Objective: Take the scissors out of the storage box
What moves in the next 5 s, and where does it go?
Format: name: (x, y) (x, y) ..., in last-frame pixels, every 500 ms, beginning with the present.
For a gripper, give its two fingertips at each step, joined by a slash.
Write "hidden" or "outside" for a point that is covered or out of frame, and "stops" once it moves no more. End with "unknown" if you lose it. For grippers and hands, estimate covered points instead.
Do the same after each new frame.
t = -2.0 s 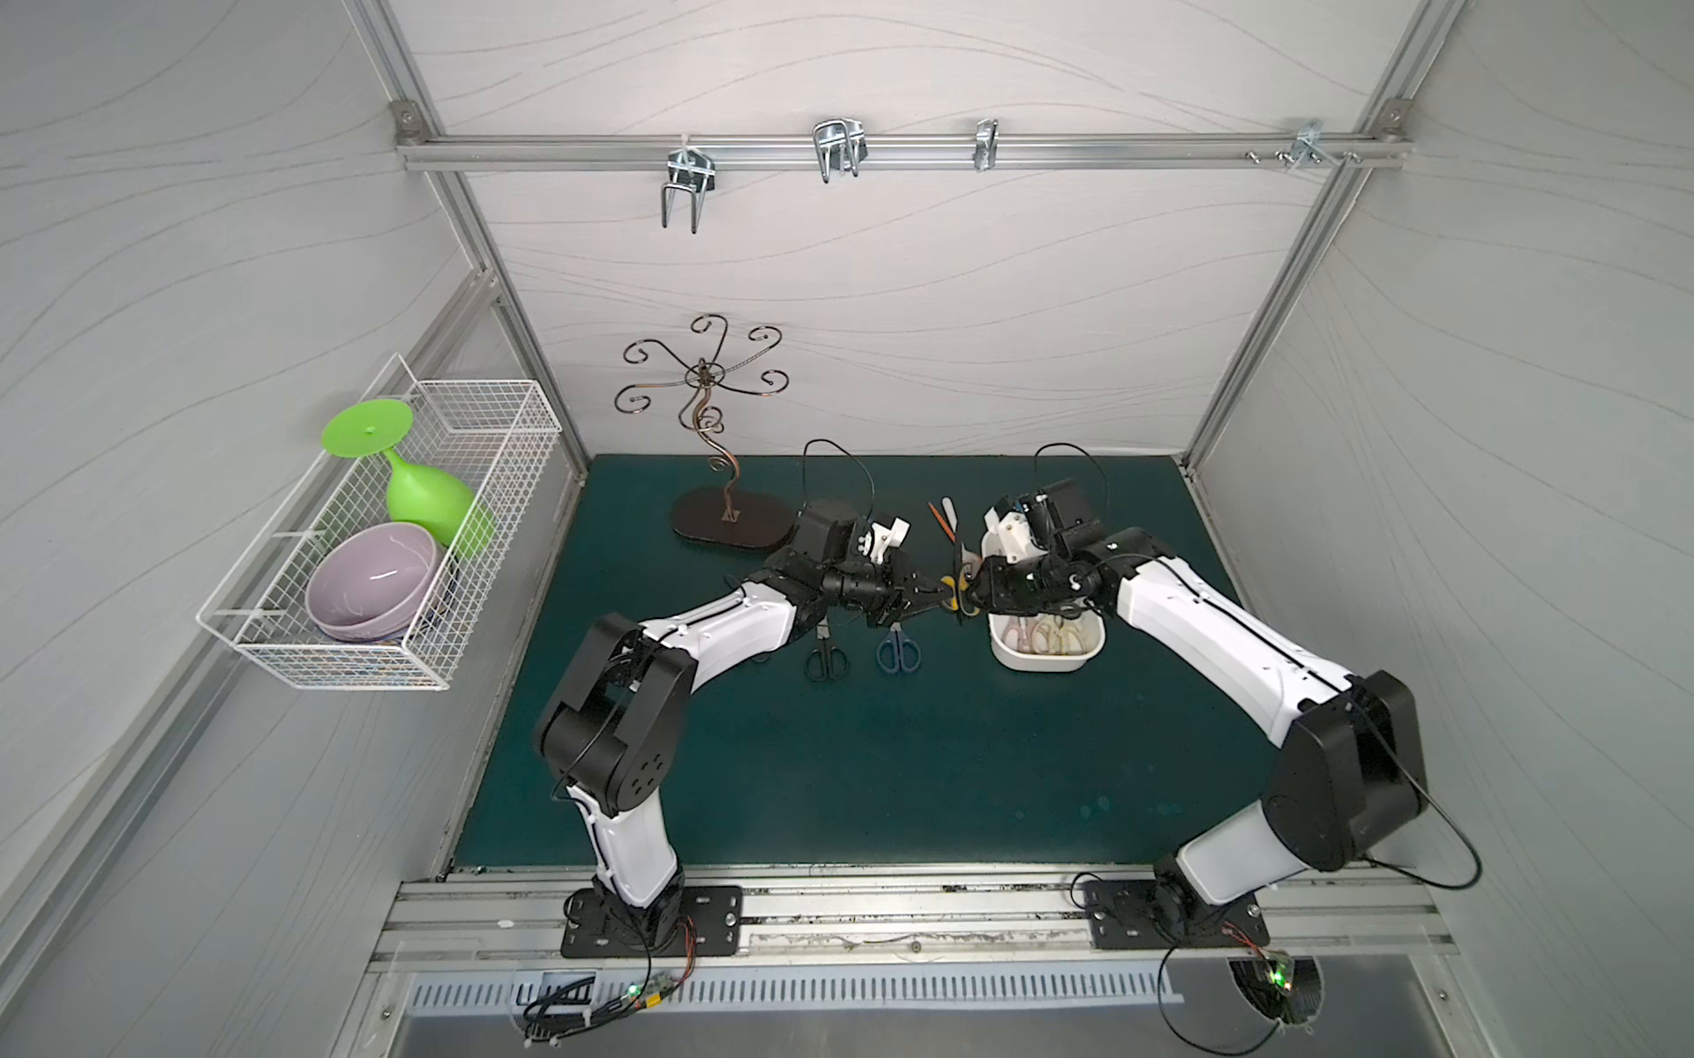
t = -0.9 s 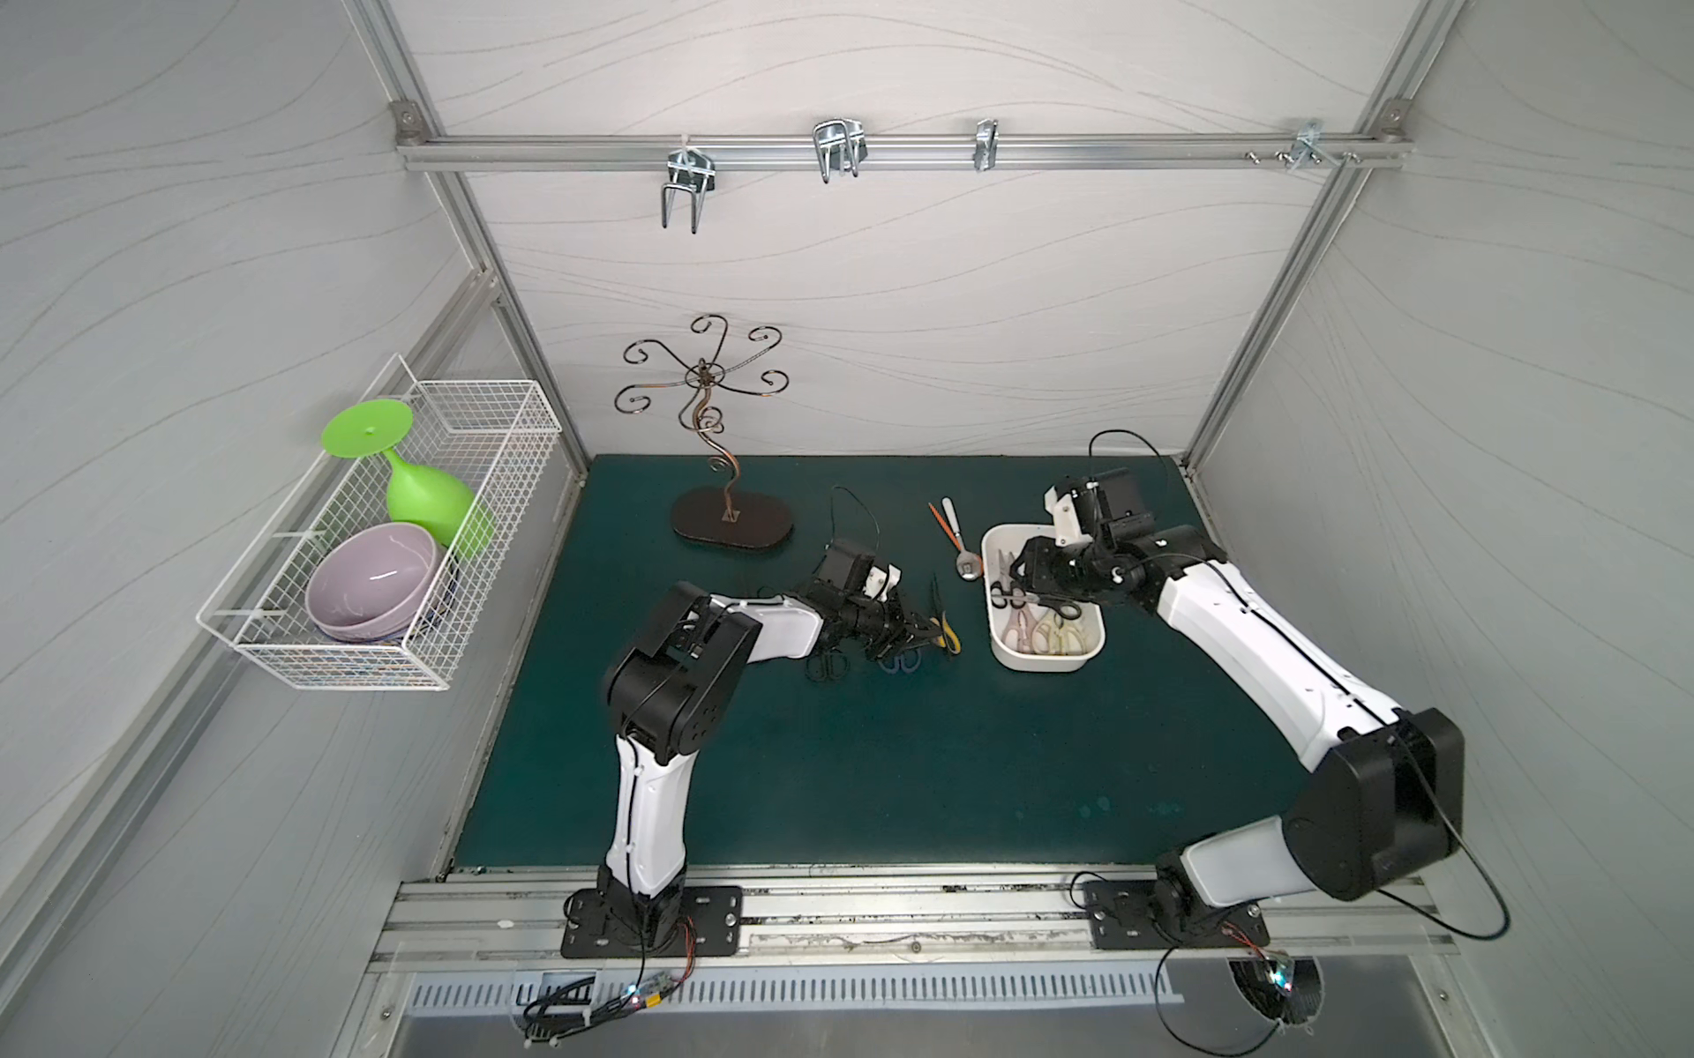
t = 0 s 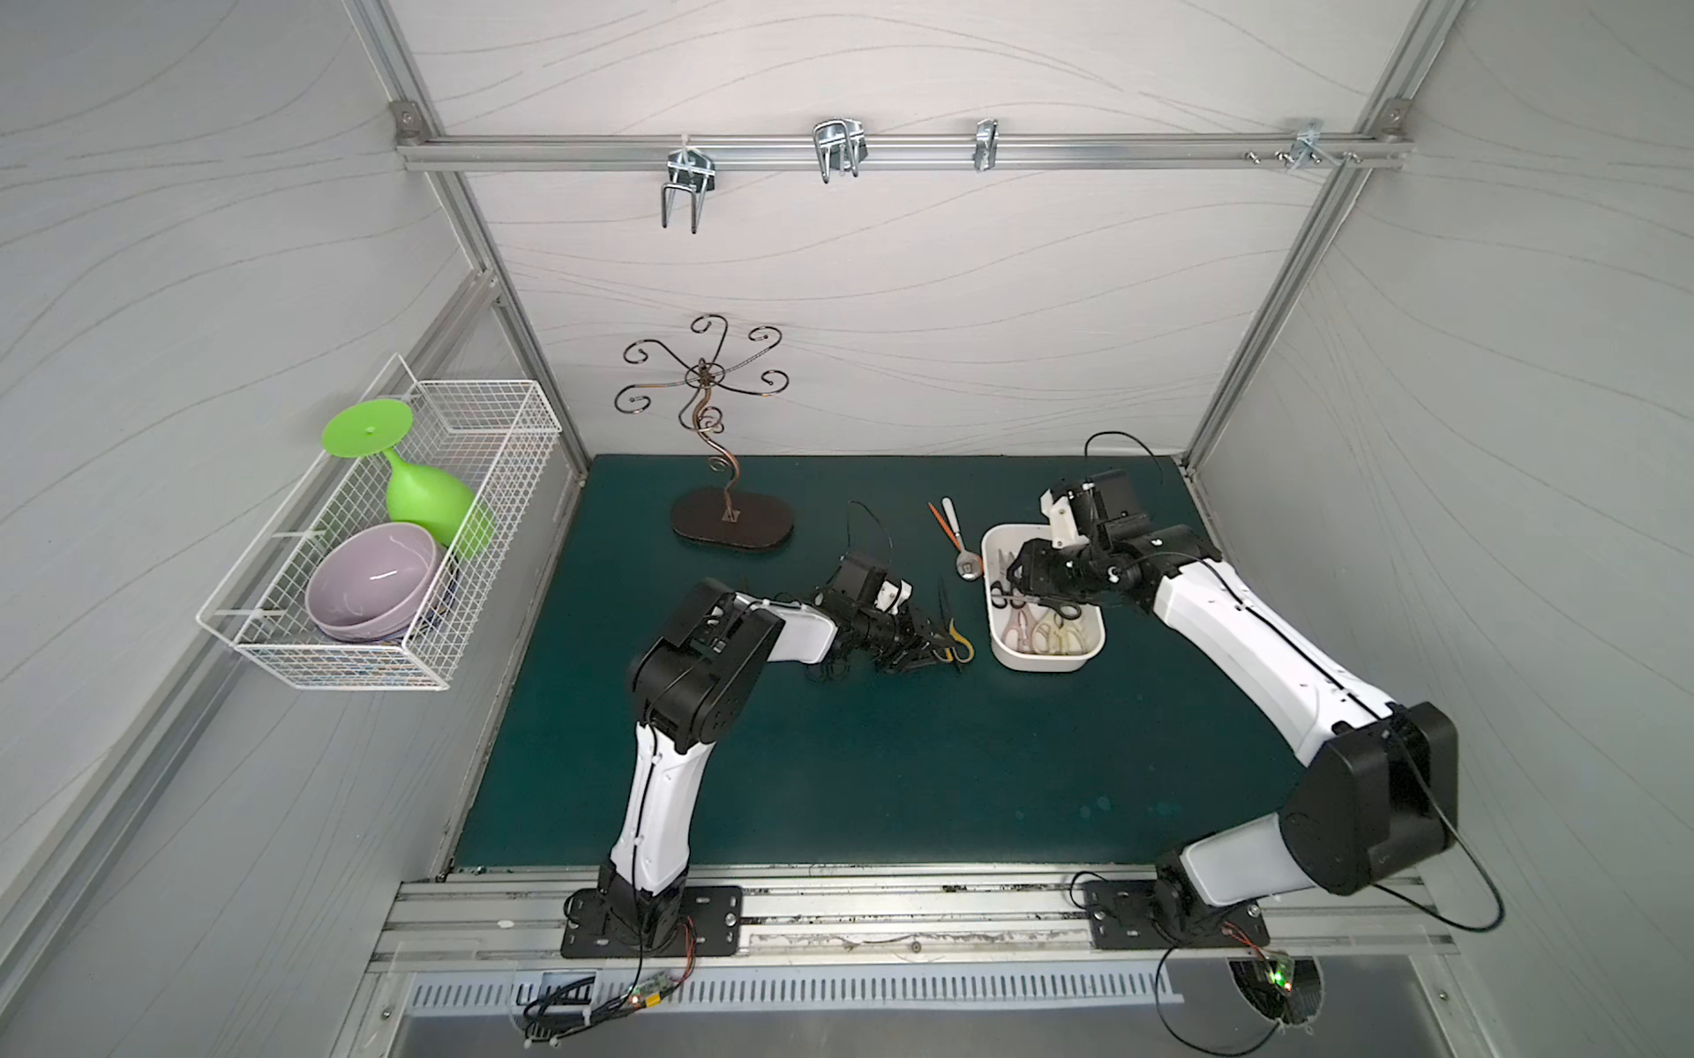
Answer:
left gripper: (948, 645)/(945, 656) (938, 621)/(925, 652) (928, 608)/(915, 634) (915, 590)/(902, 618) (906, 585)/(893, 614) stops

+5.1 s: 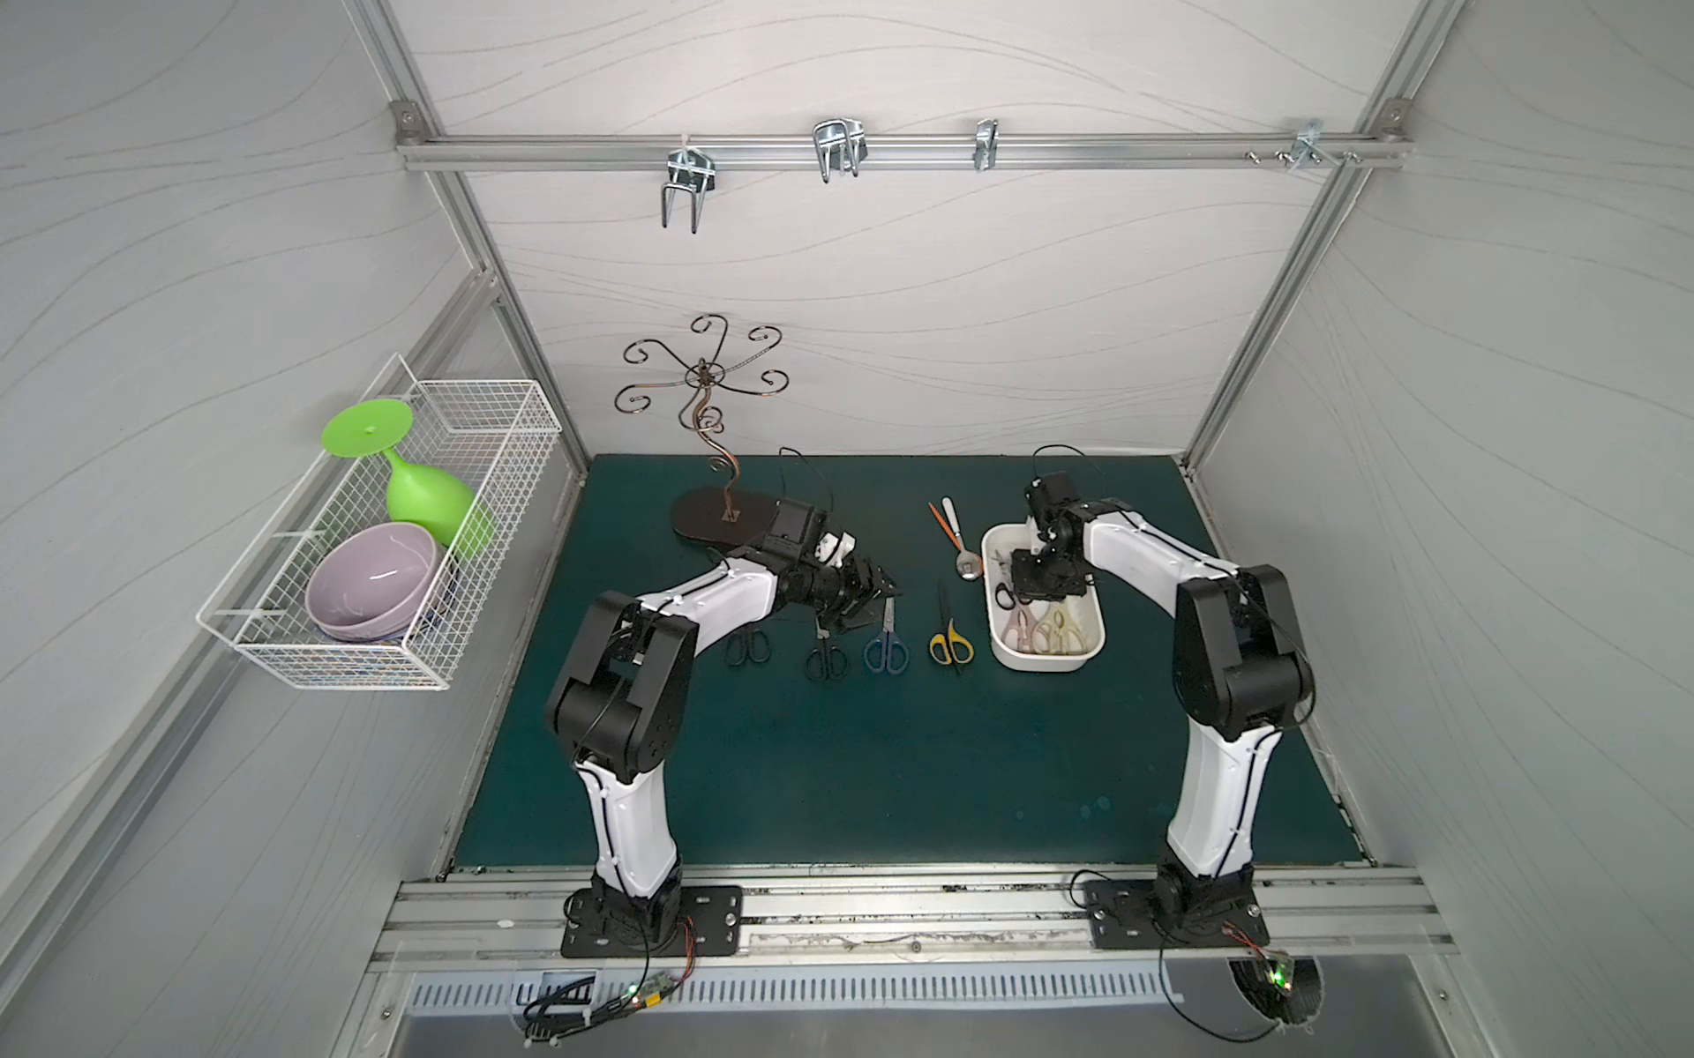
small black scissors: (1008, 585) (1002, 581) (974, 576) (947, 571) (942, 571) (940, 569) (937, 569) (861, 642) (785, 715) (760, 744) (751, 756)
left gripper: (895, 585)/(881, 614) (895, 583)/(881, 612) (903, 572)/(891, 600) (919, 566)/(911, 591) (933, 574)/(926, 596) (937, 574)/(932, 592) (934, 579)/(932, 590) (860, 653)/(856, 662) (785, 726)/(780, 734) (761, 753)/(754, 759) (754, 758)/(740, 769)
right gripper: (1014, 590)/(1019, 598) (1010, 589)/(1012, 599) (984, 587)/(987, 597) (960, 582)/(963, 592) (955, 581)/(957, 592) (953, 579)/(956, 590) (950, 569)/(958, 595) (960, 567)/(970, 594) (969, 566)/(982, 593) stops

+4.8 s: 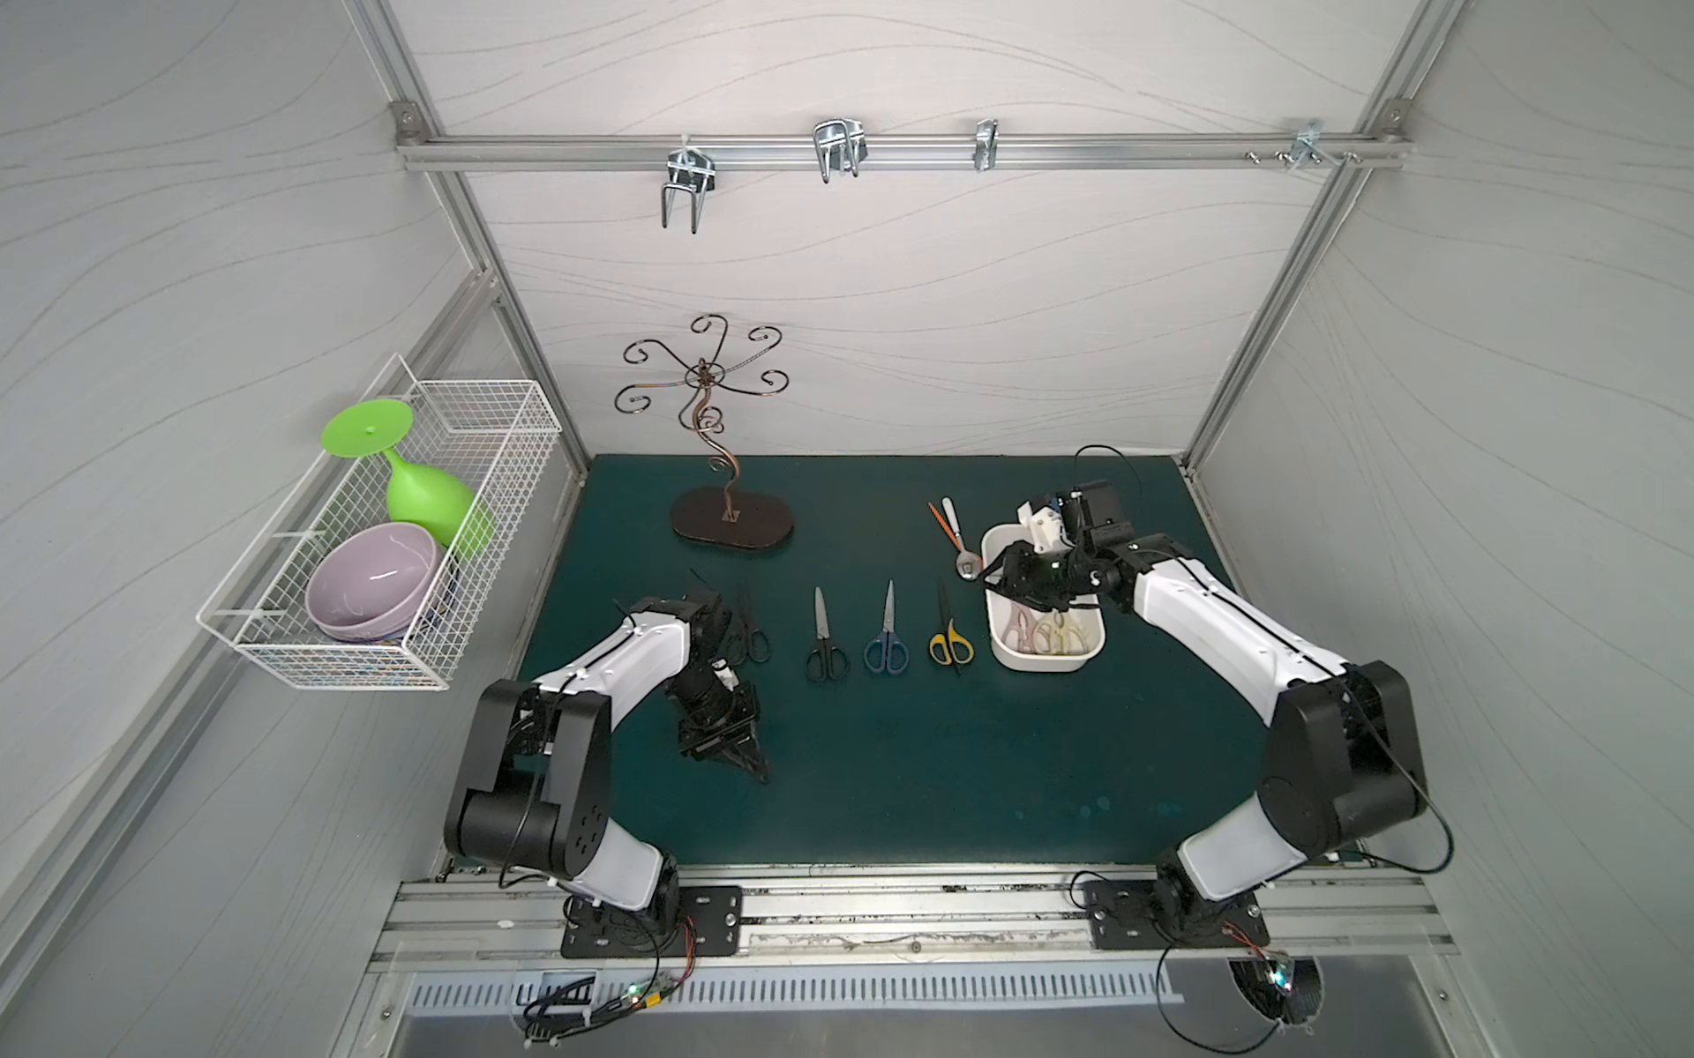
slim dark-handled scissors: hidden hidden hidden (1040, 577) (1040, 577) (1043, 577) (1043, 580) (1034, 586) (1011, 598) stops
large cream-handled scissors: (1056, 619) (1056, 619) (1056, 619) (1056, 619) (1056, 619) (1056, 619) (1054, 619) (1044, 620) (1022, 622) stops
left gripper: (754, 762)/(746, 767) (754, 753)/(731, 771) (774, 679)/(750, 704) (799, 590)/(778, 619) (818, 577)/(799, 606) (829, 585)/(807, 614) stops
right gripper: (979, 571)/(993, 595) (982, 571)/(995, 597) (1001, 580)/(1012, 604) (1024, 590)/(1032, 611) (1027, 574)/(1038, 595) (1035, 569)/(1048, 585) (1032, 574)/(1043, 588) (1019, 580)/(1030, 592) (993, 587)/(1003, 598) (998, 583)/(1012, 595) (1005, 583)/(1019, 596)

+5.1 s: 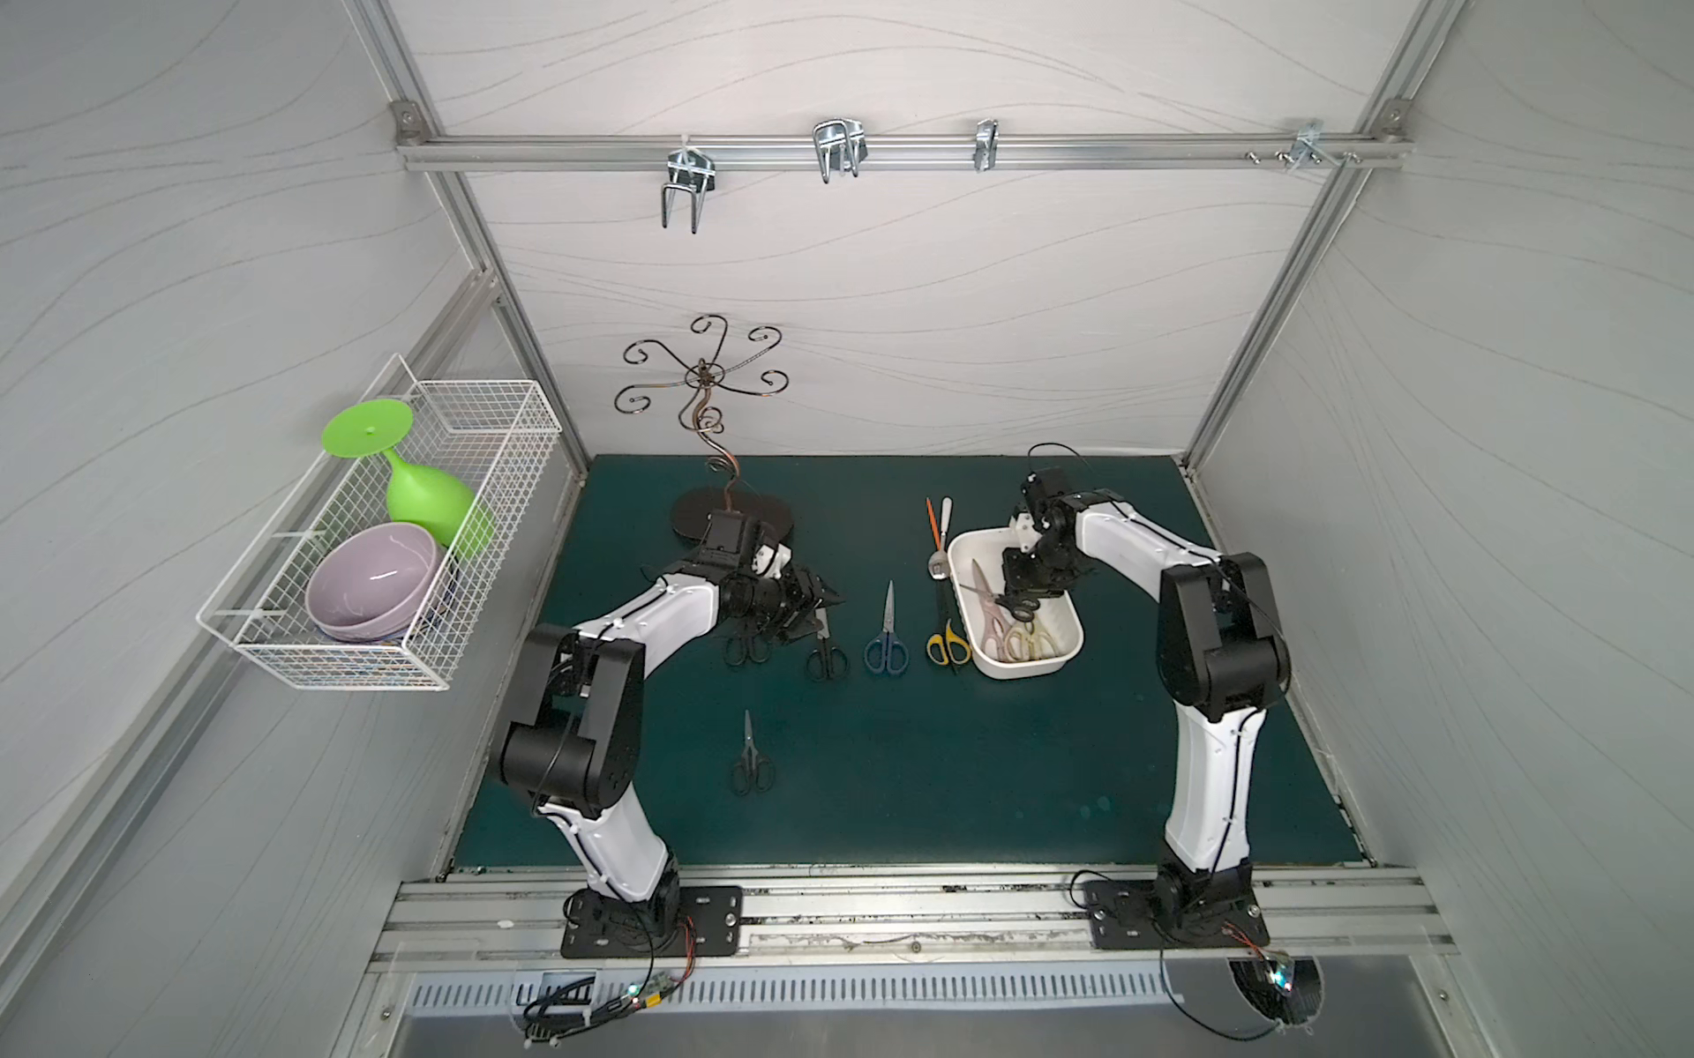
slim dark-handled scissors: (1014, 600) (1006, 608) (1006, 606) (1006, 606) (1006, 606) (1004, 606) (1003, 598) (999, 585) (951, 603) (941, 592) (934, 591)
left gripper: (836, 592)/(818, 622) (839, 590)/(821, 619) (839, 590)/(821, 619) (839, 590)/(821, 619) (839, 590)/(821, 619) (841, 594)/(822, 623) (843, 595)/(824, 624) (860, 594)/(843, 623) (913, 591)/(906, 616) (926, 596)/(920, 616) (930, 604)/(926, 619)
right gripper: (1006, 587)/(1019, 600) (1009, 604)/(1021, 615) (1016, 592)/(1032, 606) (1016, 600)/(1032, 614) (1014, 603)/(1030, 616) (1014, 607)/(1026, 616) (1016, 606)/(1023, 613) (1013, 593)/(1018, 604) (964, 614)/(970, 625) (956, 604)/(961, 615) (955, 593)/(962, 609)

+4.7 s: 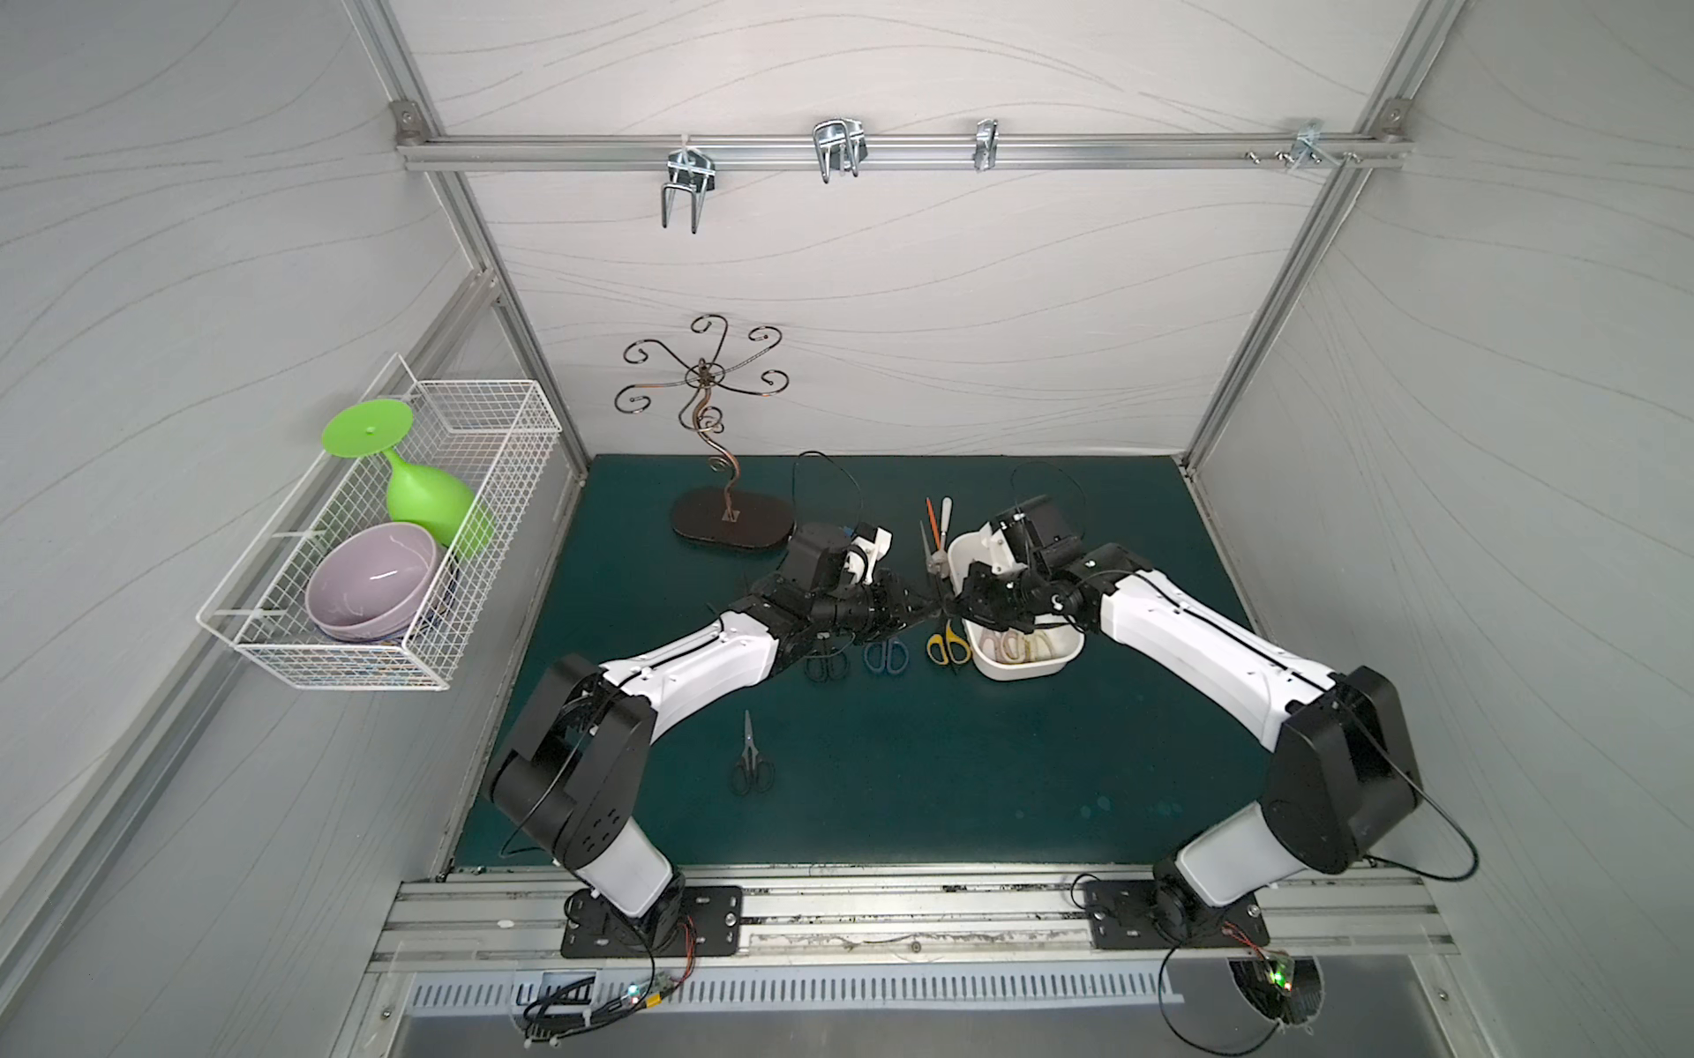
slim dark-handled scissors: (937, 587) (932, 593) (909, 623) (852, 717) (837, 755) stops
left gripper: (932, 598)/(926, 616) (929, 608)/(925, 621) (908, 641)/(904, 650) (852, 734)/(847, 745) (833, 771)/(826, 782) (826, 746)/(813, 764) (825, 701)/(804, 728) (835, 649)/(815, 677) (844, 598)/(826, 627) stops
right gripper: (953, 600)/(958, 611) (956, 588)/(964, 608) (965, 575)/(976, 602) (979, 570)/(993, 596) (981, 577)/(994, 604) (987, 577)/(1000, 603) (993, 578)/(1006, 604) (994, 596)/(1007, 619) (995, 614)/(1008, 635) (988, 623)/(1006, 641) (987, 627)/(1006, 640)

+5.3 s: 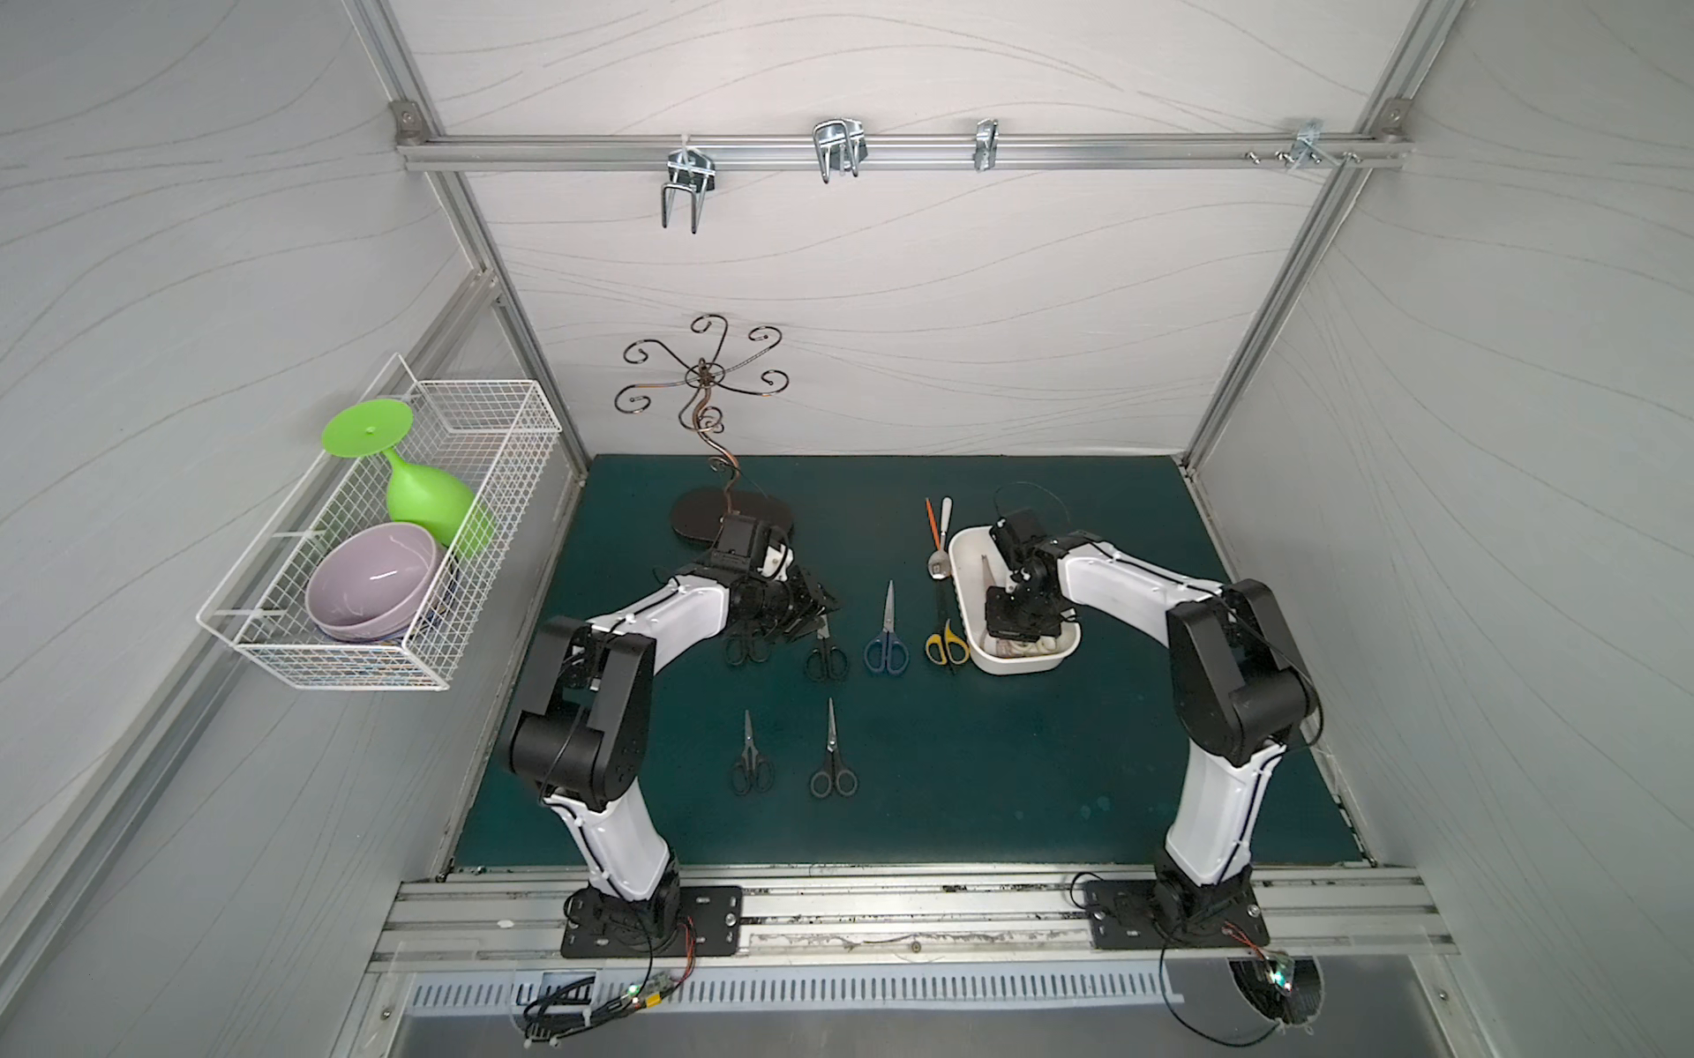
large cream-handled scissors: (1022, 616) (1024, 611) (1030, 595) (1014, 571) (942, 640) (918, 714) (917, 733) (908, 745) stops
left gripper: (831, 600)/(813, 630) (829, 600)/(810, 630) (829, 600)/(810, 630) (821, 592)/(802, 622) (799, 582)/(781, 611) (773, 574)/(757, 603) stops
right gripper: (990, 627)/(1006, 637) (995, 616)/(1008, 624) (1000, 611)/(1014, 619) (985, 603)/(998, 611) (921, 693)/(934, 701) (895, 762)/(908, 767) (887, 773)/(902, 778) (878, 774)/(900, 781) (869, 755)/(895, 763) (878, 721)/(903, 729) (911, 674)/(934, 682)

